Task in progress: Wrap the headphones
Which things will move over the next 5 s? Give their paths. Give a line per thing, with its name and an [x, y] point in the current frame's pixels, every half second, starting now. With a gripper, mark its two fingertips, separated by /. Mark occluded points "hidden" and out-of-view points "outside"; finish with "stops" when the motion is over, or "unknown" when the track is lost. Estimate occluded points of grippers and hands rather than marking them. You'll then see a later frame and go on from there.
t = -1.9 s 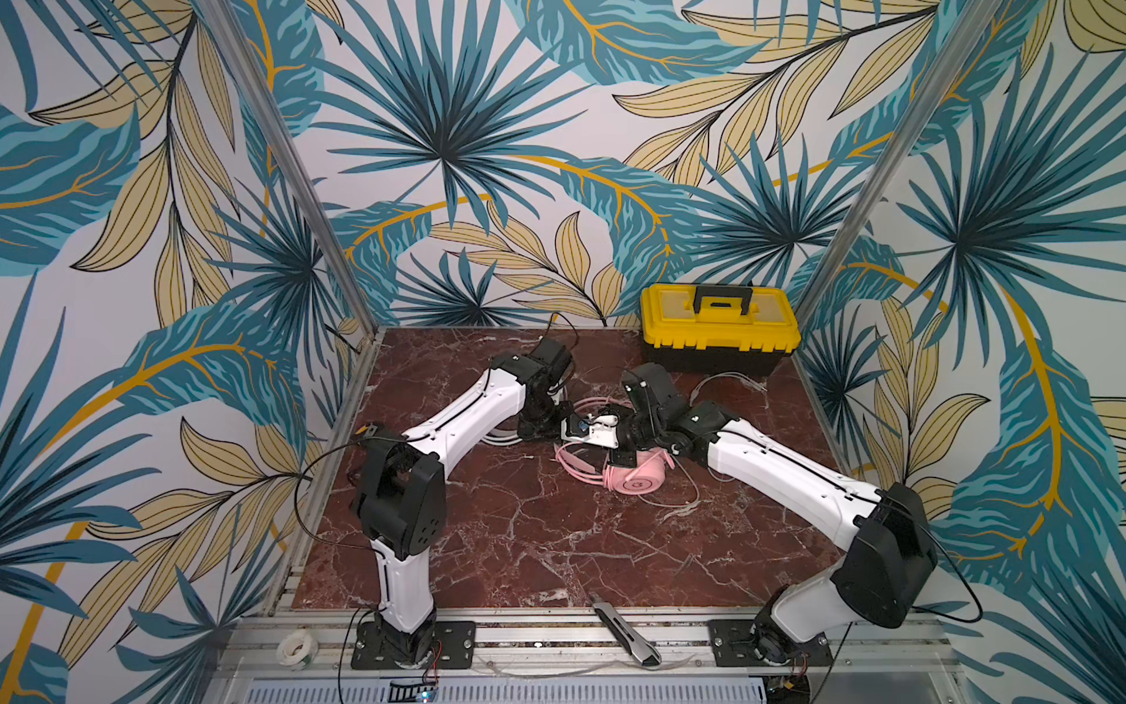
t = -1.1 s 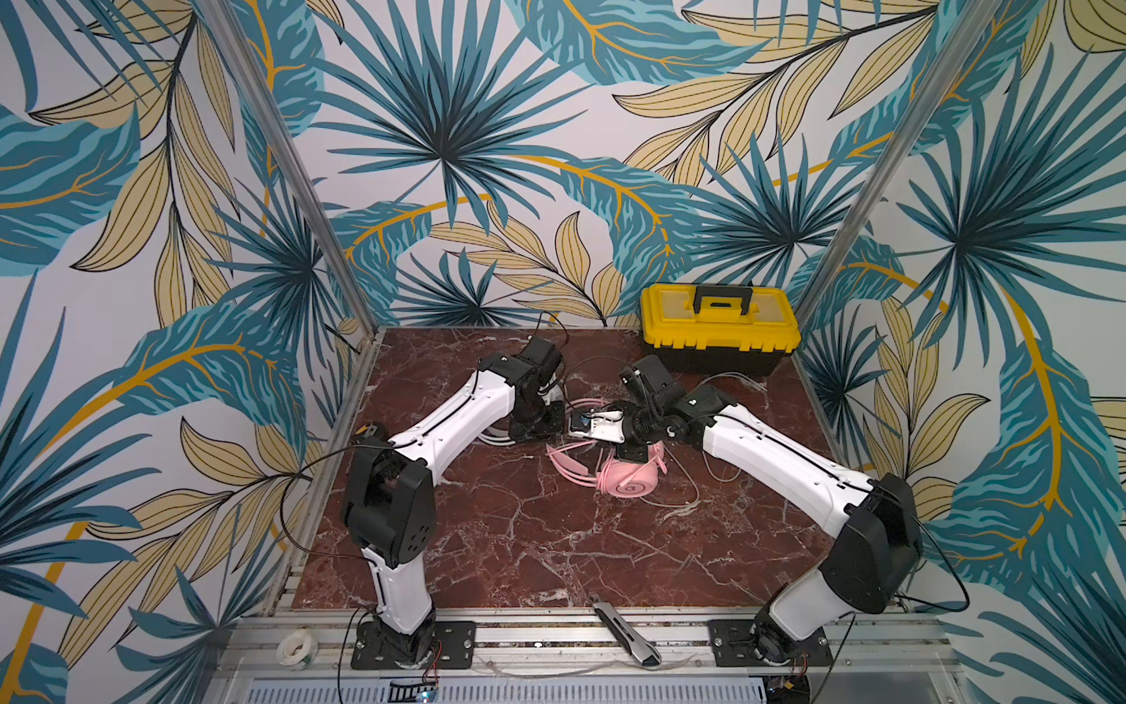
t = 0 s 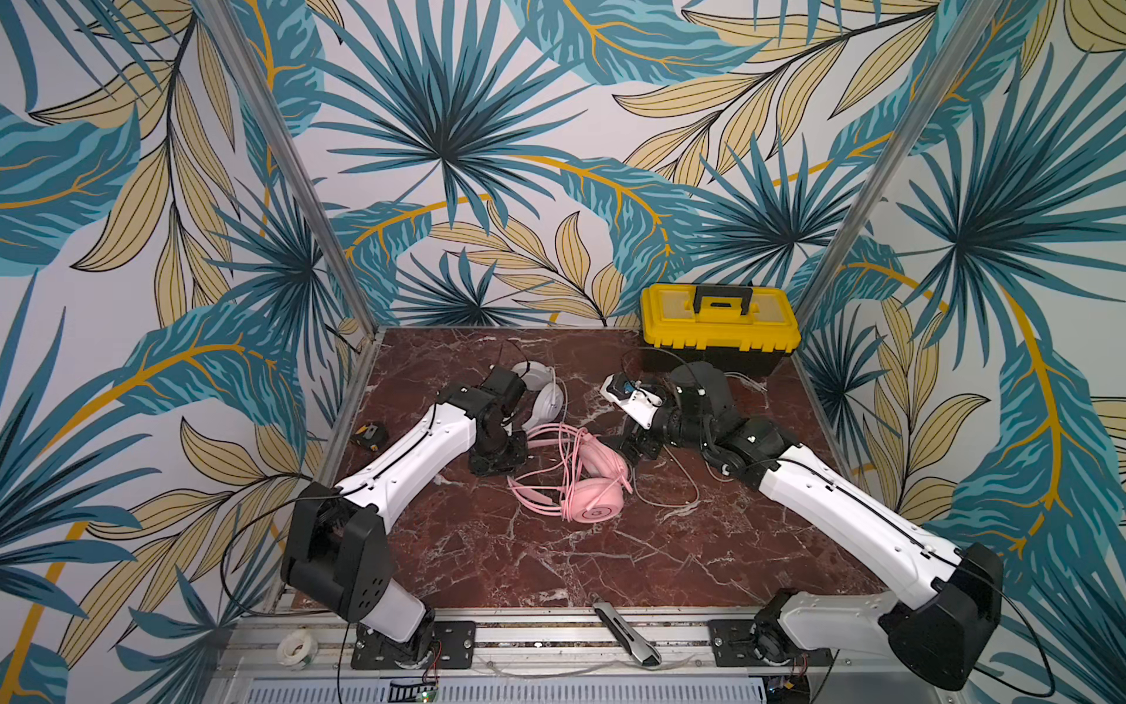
pink headphones: [572, 473] [527, 489] [510, 493] [505, 493] stops
left gripper: [510, 477]/[515, 468] [467, 495]/[472, 487] [452, 500]/[457, 491] [445, 495]/[460, 489] [430, 493]/[467, 487] [426, 483]/[476, 475] [437, 452]/[488, 443] [447, 431]/[496, 422] [454, 429]/[494, 419] [460, 427]/[492, 417] [466, 424]/[485, 416]
right gripper: [603, 438]/[625, 459] [613, 430]/[629, 458] [619, 434]/[635, 464] stops

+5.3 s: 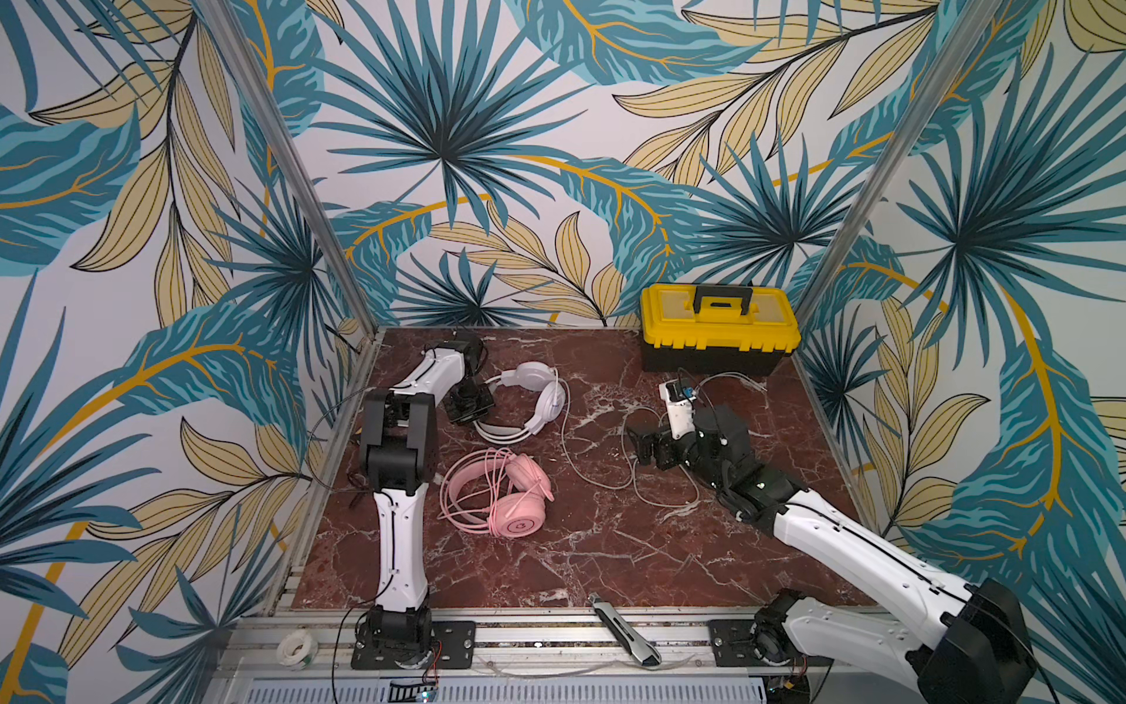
white headphones: [521, 401] [525, 399] [527, 398] [526, 399] [525, 400] [527, 400] [540, 387] [551, 368] [552, 357] [548, 350] [547, 344]
left gripper: [470, 422]/[480, 415] [474, 418]/[483, 411] [476, 415]/[484, 408] [475, 415]/[484, 408] [475, 415]/[484, 408] [476, 415]/[485, 408] [489, 403]/[497, 396] [498, 387]/[505, 380] [498, 379]/[504, 372] [494, 374]/[500, 367] [493, 370]/[500, 363]
right gripper: [626, 431]/[640, 465] [630, 433]/[643, 468] [632, 435]/[644, 470] [632, 436]/[646, 472] [632, 436]/[646, 473] [633, 439]/[646, 476] [612, 463]/[626, 490] [580, 454]/[593, 476] [568, 445]/[575, 456] [581, 456]/[584, 462] [594, 466]/[596, 472]

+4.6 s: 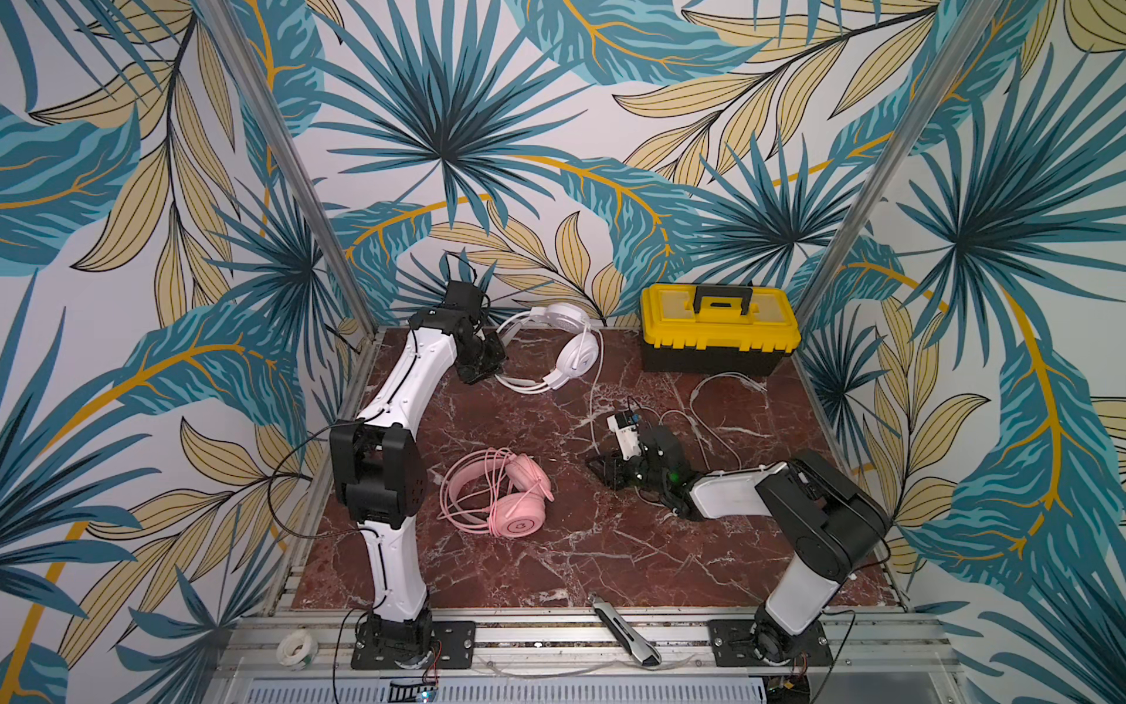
white headphones: [547, 348] [547, 343] [545, 350] [562, 368] [570, 390] [573, 414] [582, 430] [587, 432] [582, 420] [583, 412] [585, 408]
left gripper: [493, 373]/[500, 366] [493, 370]/[500, 363] [493, 378]/[500, 371] [509, 387]/[516, 380] [515, 399]/[523, 392] [518, 411]/[527, 405] [527, 419]/[536, 412] [532, 418]/[539, 410] [526, 411]/[532, 403] stops
right gripper: [584, 459]/[588, 465] [596, 468]/[598, 473] [584, 480]/[588, 486] [575, 460]/[579, 464] [586, 437]/[590, 441] [608, 417]/[612, 421] [623, 398]/[626, 402] [623, 389]/[626, 392] [623, 398]/[626, 401] [619, 407]/[622, 411] [604, 412]/[606, 417]

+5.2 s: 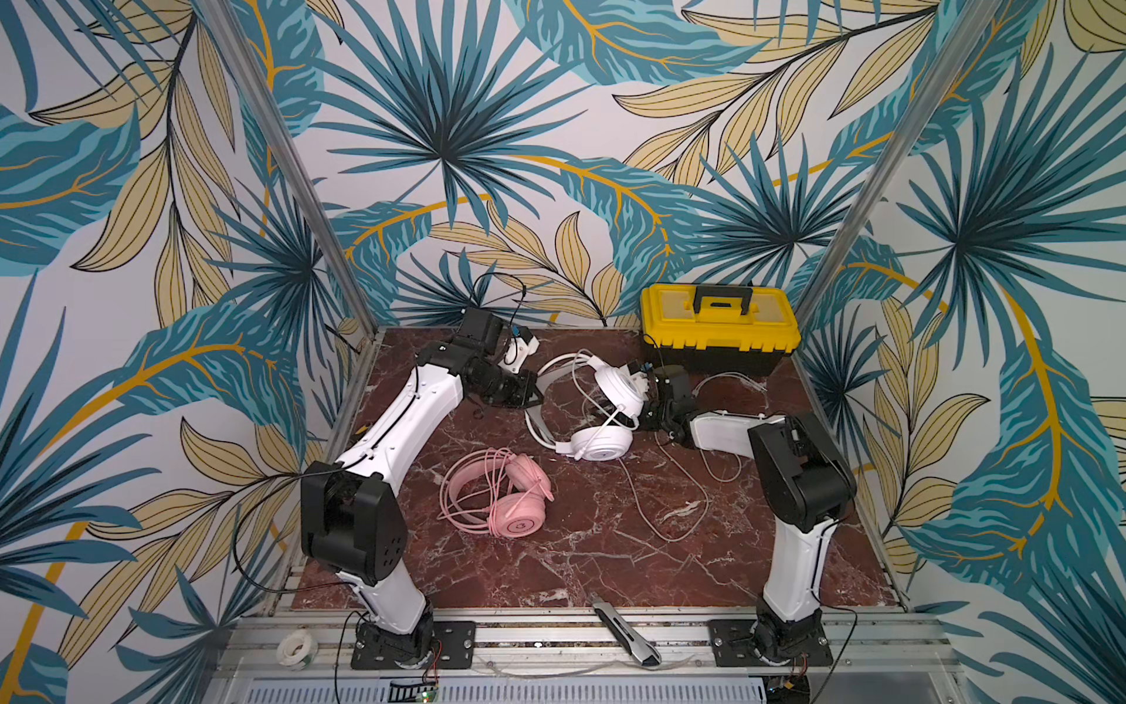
white headphones: [586, 407] [586, 405] [586, 405] [586, 405] [586, 404] [582, 396] [574, 384] [565, 372] [560, 368] [570, 394] [582, 409]
left gripper: [531, 407]/[535, 398] [531, 405]/[535, 396] [531, 405]/[535, 396] [531, 405]/[535, 396] [531, 405]/[535, 396] [527, 401]/[531, 392] [520, 396]/[523, 387] [510, 392]/[515, 383] [505, 392]/[511, 384] [515, 408]/[524, 403] [526, 411]/[535, 406]
right gripper: [598, 414]/[600, 419] [581, 409]/[583, 415] [583, 418]/[585, 423] [605, 431]/[607, 436] [581, 419]/[583, 425] [577, 426]/[579, 431] [588, 444]/[590, 449] [589, 460]/[591, 466] [591, 473]/[595, 478] [600, 472]/[603, 475] [618, 463]/[622, 466]

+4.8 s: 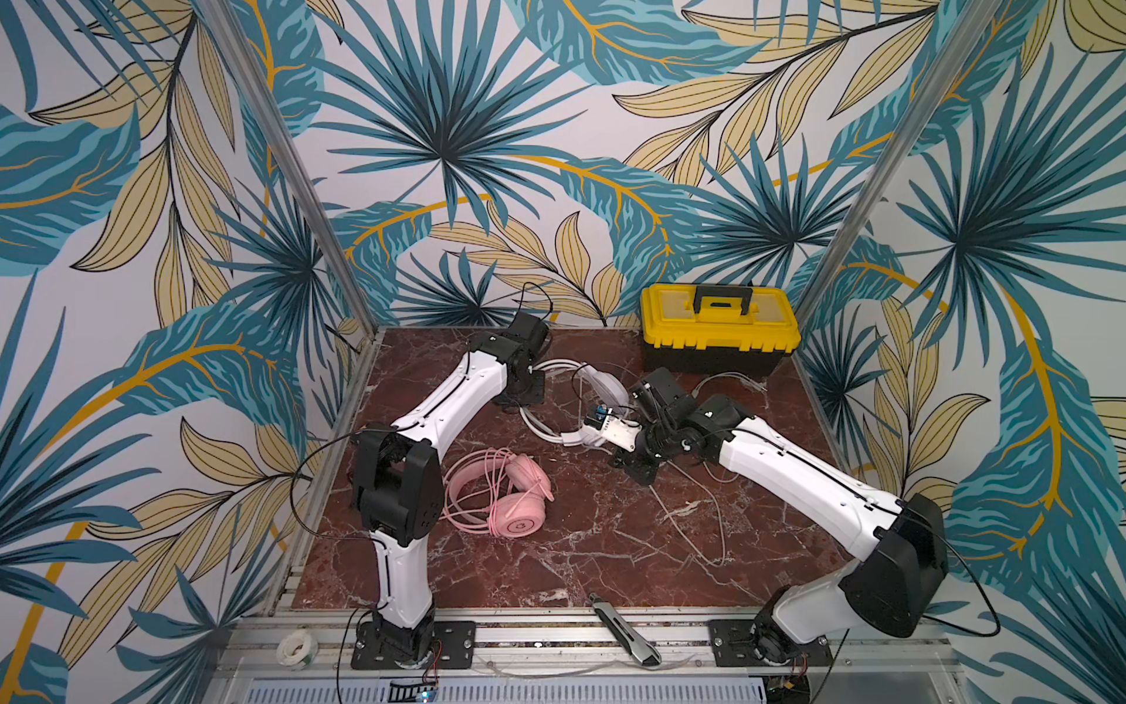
white headphones: [577, 403] [589, 417] [589, 419] [591, 421] [593, 424] [603, 429] [609, 429] [605, 445] [602, 447] [601, 440] [603, 431]
left gripper: [521, 410]/[530, 405] [535, 414]/[544, 408] [535, 414]/[544, 408] [537, 414]/[545, 409] [539, 416]/[548, 411] [548, 419]/[557, 414] stops
right gripper: [611, 461]/[614, 465] [630, 465]/[635, 468] [630, 454]/[635, 458] [636, 461]/[641, 465] [631, 452]/[636, 455] [623, 439]/[628, 442] [633, 424]/[639, 428] [625, 405]/[629, 409] [630, 405]/[633, 410] [645, 418]/[648, 424] [650, 444]/[652, 451]

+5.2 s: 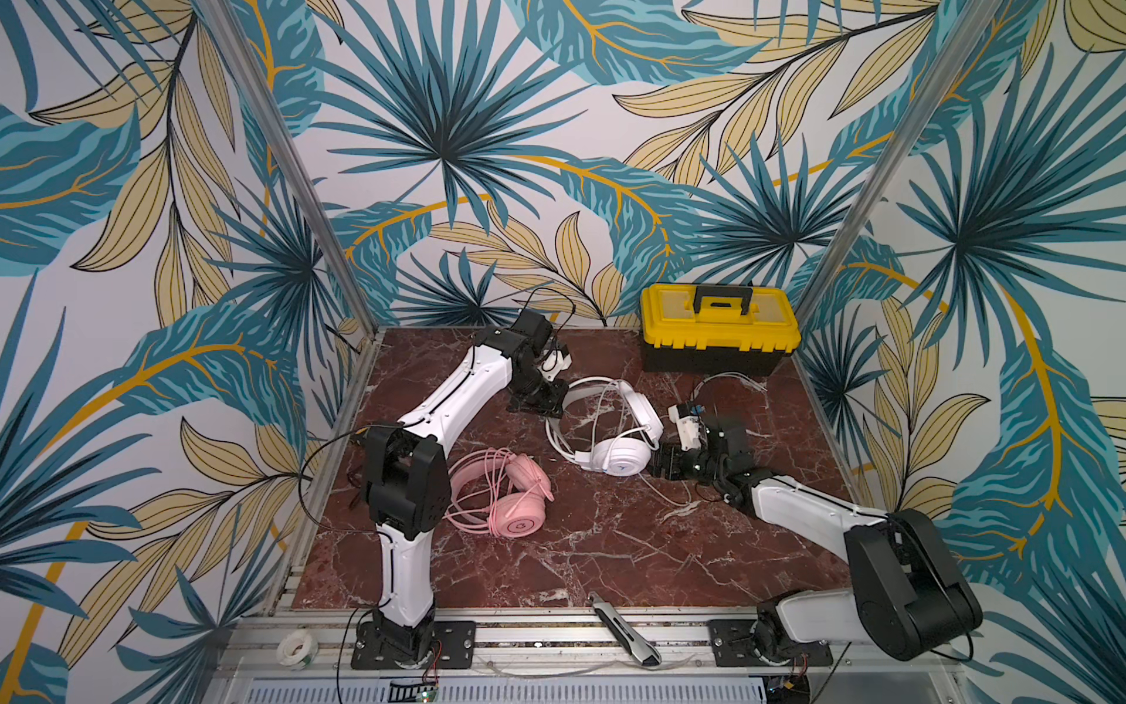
white headphones: [605, 426] [605, 416] [603, 400] [598, 378] [592, 358] [586, 349] stops
left gripper: [549, 419]/[556, 412] [548, 413]/[555, 405] [547, 403]/[554, 394] [541, 388]/[547, 380] [536, 375]/[541, 367] stops
right gripper: [646, 463]/[647, 468] [627, 462]/[629, 467] [611, 459]/[612, 465] [604, 463]/[605, 469] [598, 468]/[600, 474] [598, 476]/[600, 482] [588, 473]/[590, 479] [583, 471]/[585, 476] [577, 456]/[579, 462] [567, 432]/[568, 437] [556, 408]/[558, 413]

